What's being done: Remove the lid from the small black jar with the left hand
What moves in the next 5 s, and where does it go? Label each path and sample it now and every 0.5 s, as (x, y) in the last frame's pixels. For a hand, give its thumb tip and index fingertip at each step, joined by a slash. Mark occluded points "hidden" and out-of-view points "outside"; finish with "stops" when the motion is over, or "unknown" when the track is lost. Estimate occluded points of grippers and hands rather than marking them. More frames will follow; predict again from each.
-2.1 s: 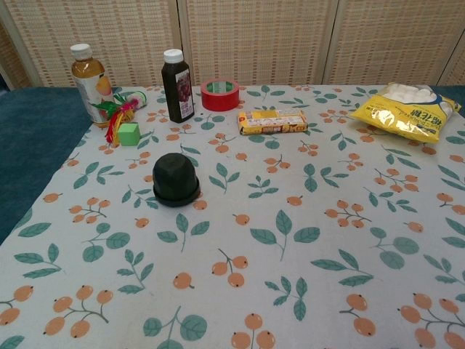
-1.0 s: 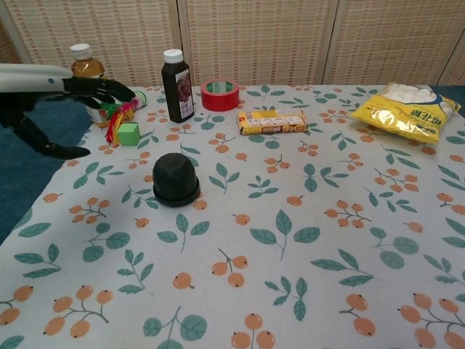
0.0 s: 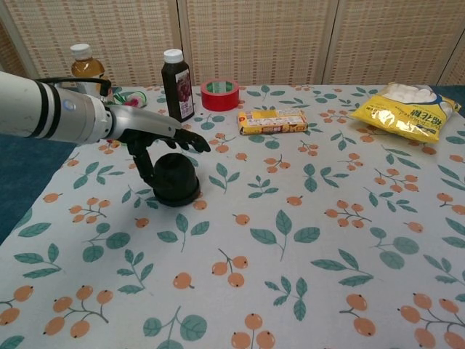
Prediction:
black dome-shaped jar lid: (175, 177) (175, 177) (175, 177) (171, 179) (166, 182) (163, 180) (156, 165) (131, 104) (128, 149) (123, 105) (137, 104)
shallow black jar base with dice: (177, 189) (177, 189) (177, 189) (173, 192) (169, 194) (166, 192) (161, 175) (137, 114) (133, 159) (130, 117) (147, 115)
left robot hand: (166, 189)/(210, 151) (164, 193)/(208, 158) (164, 198)/(205, 165) (160, 200)/(196, 173) (155, 203)/(189, 178) (153, 199)/(187, 174) (144, 182)/(180, 157) (117, 121)/(156, 93) (116, 166)/(153, 140) (108, 123)/(153, 95) (125, 122)/(169, 93)

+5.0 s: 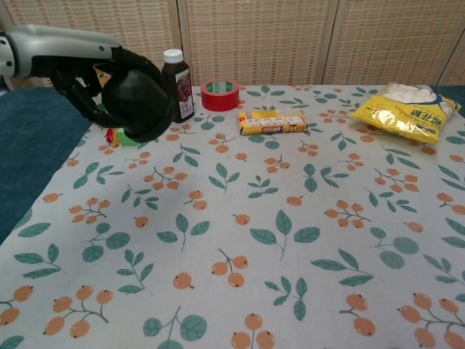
black dome-shaped jar lid: (137, 104) (108, 115) (109, 125) (115, 153) (102, 182) (98, 188) stops
shallow black jar base with dice: (147, 115) (118, 125) (115, 135) (125, 163) (109, 193) (105, 200) stops
left robot hand: (125, 122)/(169, 93) (98, 129)/(136, 106) (97, 142)/(137, 116) (104, 166)/(140, 142) (91, 196)/(128, 173) (86, 205)/(131, 173) (87, 206)/(136, 166) (87, 205)/(135, 162) (86, 205)/(133, 159) (80, 203)/(124, 160) (80, 201)/(116, 173)

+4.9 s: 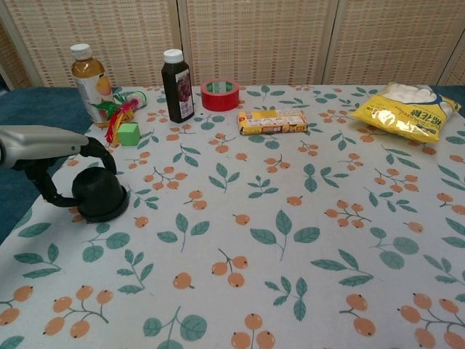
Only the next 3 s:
black dome-shaped jar lid: (98, 192) (93, 183) (78, 166) (50, 181) (47, 182) (46, 186) (46, 189)
left robot hand: (79, 201)/(116, 174) (75, 192)/(110, 165) (58, 175)/(93, 146) (28, 191)/(65, 162) (25, 188)/(65, 147) outside outside

